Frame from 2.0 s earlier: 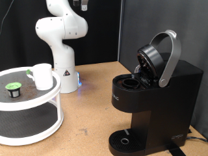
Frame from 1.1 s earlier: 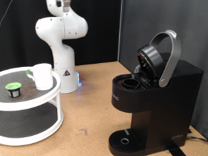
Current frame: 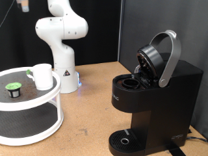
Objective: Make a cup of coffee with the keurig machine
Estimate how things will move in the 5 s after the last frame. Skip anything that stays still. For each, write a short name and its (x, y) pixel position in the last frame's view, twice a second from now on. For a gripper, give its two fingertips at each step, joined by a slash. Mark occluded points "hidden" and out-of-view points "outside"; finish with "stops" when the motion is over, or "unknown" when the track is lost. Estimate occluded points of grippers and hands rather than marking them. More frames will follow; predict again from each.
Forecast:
white robot gripper: (26, 11)/(20, 7) (20, 13)/(14, 8) (21, 19)/(7, 16) (20, 26)/(1, 24) (19, 38)/(0, 37) (20, 46)/(0, 44) (22, 54)/(0, 52) (24, 62)/(1, 59) (24, 72)/(1, 69) (25, 83)/(1, 78) (25, 89)/(2, 84)

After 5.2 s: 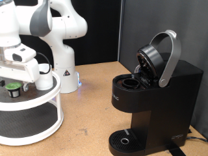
coffee pod with green lid: (14, 90) (13, 89) (10, 77) (15, 70) (24, 69) (39, 60) (56, 49) (71, 41) (85, 37) (100, 36) (113, 36)
white robot gripper: (25, 90)/(2, 85) (21, 88)/(6, 85) (18, 75)/(3, 73) (22, 67)/(7, 67) (29, 64)/(17, 65) (42, 55)/(33, 57) (57, 46)/(50, 47) (72, 39)/(65, 40) (87, 34)/(79, 35) (101, 34)/(93, 35) (114, 34)/(107, 34)

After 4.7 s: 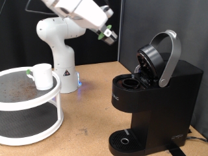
coffee pod with green lid: (108, 36) (116, 36) (116, 41) (117, 47) (122, 64) (126, 73) (129, 80) stops
white robot gripper: (109, 34)/(102, 34) (118, 34)/(110, 34) (118, 40)/(110, 39) (119, 46)/(111, 45) (123, 64)/(118, 61) (128, 74)/(123, 70) (132, 81)/(127, 77) (136, 86)/(128, 75) (140, 86)/(129, 73) (141, 78)/(131, 68) (138, 73)/(130, 70)

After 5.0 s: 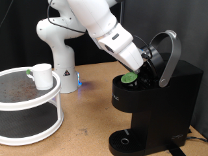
white robot gripper: (138, 73)/(130, 70) (136, 76)/(131, 73) (136, 76)/(130, 71) (129, 68)/(122, 60) (123, 52)/(116, 47) (127, 21)/(117, 22) (139, 15)/(128, 16) (162, 13)/(149, 12) (176, 11)/(160, 10) (189, 14)/(171, 12) (202, 20)/(183, 17)

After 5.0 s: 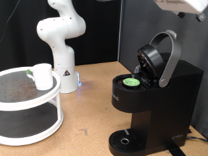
black Keurig lid with silver handle: (158, 59) (158, 59) (158, 59) (158, 59) (158, 59) (158, 59) (158, 59) (158, 59) (157, 59) (151, 60) (145, 65)
white robot gripper: (202, 20)/(183, 17) (194, 25)/(181, 22) (185, 30)/(178, 28) (175, 29)/(171, 28) (174, 20)/(170, 19) (176, 12)/(172, 13) (177, 26)/(174, 25) (177, 31)/(173, 30) (173, 31)/(169, 29) (159, 32)/(155, 31) (139, 41)/(137, 39)

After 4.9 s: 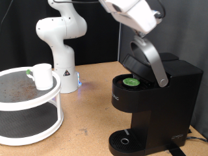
black Keurig lid with silver handle: (145, 63) (142, 71) (140, 77) stops
white robot gripper: (143, 36)/(140, 35) (126, 59)/(124, 57) (115, 78)/(114, 76) (115, 80)/(113, 77) (115, 72)/(113, 69) (119, 58)/(117, 56) (112, 53)/(110, 51) (99, 53)/(99, 51) (89, 50)/(90, 48) (87, 51)/(89, 48) (73, 45)/(74, 42)

